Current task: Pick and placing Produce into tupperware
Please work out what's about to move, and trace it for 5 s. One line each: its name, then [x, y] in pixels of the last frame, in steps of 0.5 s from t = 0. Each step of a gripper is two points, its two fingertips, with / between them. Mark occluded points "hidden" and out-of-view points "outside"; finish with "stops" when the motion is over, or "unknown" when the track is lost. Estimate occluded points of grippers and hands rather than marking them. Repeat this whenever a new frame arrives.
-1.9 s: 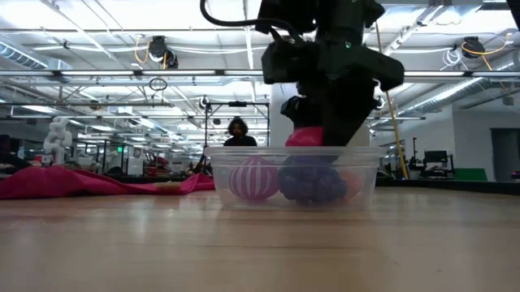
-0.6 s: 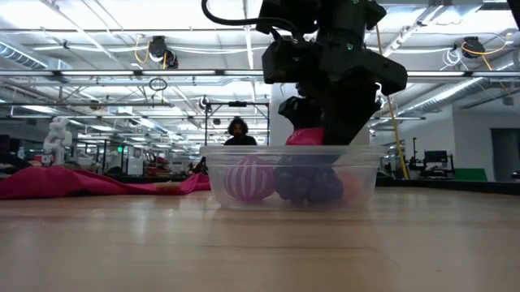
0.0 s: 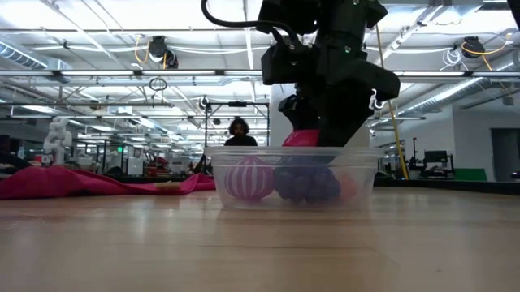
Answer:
pink-red toy fruit: [310, 152] [310, 148] [312, 147] [322, 157] stops
robot's right gripper: [318, 182]/[301, 178] [320, 178]/[303, 175] [325, 178]/[307, 176] [326, 178]/[306, 176] [323, 158]/[301, 159] [332, 109]/[308, 119] [397, 41]/[368, 76] outside/[474, 93] outside outside outside

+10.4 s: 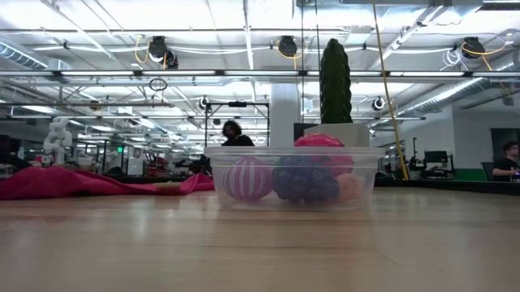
toy strawberry: hidden hidden hidden hidden [472, 99] [372, 1] [322, 23] [280, 55] [267, 85] [264, 127] [261, 138]
robot's right gripper: outside outside outside outside [487, 127]/[469, 145] outside outside/[308, 7] [289, 73]/[282, 82] [277, 108]/[271, 114] [271, 150]/[265, 152] [272, 163]/[266, 164]

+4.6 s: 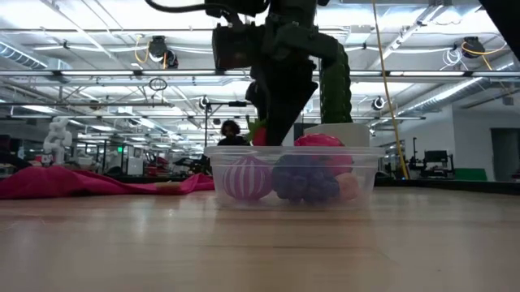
toy strawberry: [263, 135] [260, 139] [259, 139] [264, 137] [262, 166] [262, 174] stops
robot's left gripper: outside outside outside outside outside outside outside outside [65, 70]/[59, 61] [167, 49]/[183, 51] [120, 18]/outside
robot's right gripper: [272, 159]/[267, 160] [270, 163]/[264, 163] [269, 162]/[263, 163] [276, 164]/[270, 165] [276, 164]/[269, 164] [276, 155]/[266, 157] [309, 47]/[298, 62] outside outside/[441, 11] outside outside

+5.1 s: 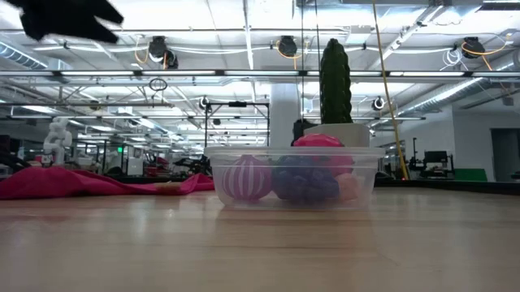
robot's left gripper: [120, 37]/[125, 18] [145, 72]/[149, 66] [139, 64]/[141, 57] [119, 70]/[121, 64] [114, 66]/[114, 58] [123, 60]/[118, 53] [131, 77]/[128, 70] [134, 83]/[132, 77] stops
robot's right gripper: outside [443, 5]/[406, 28] [422, 13]/[401, 29] [418, 32]/[406, 45] [432, 23]/[418, 36] [460, 11]/[435, 26] [437, 33]/[421, 45] [418, 70]/[406, 78] [413, 85]/[402, 92] [412, 95]/[402, 104] [410, 62]/[399, 74]

